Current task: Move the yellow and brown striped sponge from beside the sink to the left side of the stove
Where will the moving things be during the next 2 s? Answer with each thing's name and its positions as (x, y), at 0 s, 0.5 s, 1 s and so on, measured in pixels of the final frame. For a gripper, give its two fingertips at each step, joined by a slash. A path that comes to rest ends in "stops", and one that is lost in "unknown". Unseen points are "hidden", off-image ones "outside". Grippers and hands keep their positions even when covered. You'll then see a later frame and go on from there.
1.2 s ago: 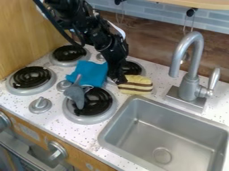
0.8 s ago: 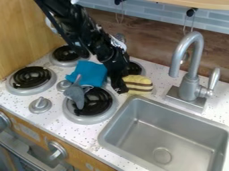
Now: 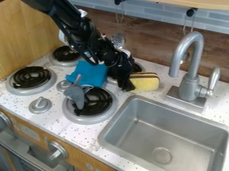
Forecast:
yellow and brown striped sponge: (142, 82) (130, 78) (85, 57) (57, 53) (54, 64)
black robot gripper: (130, 90)/(132, 78) (116, 86)/(118, 73) (70, 67)/(73, 53) (44, 62)/(47, 50) (44, 71)/(48, 60)

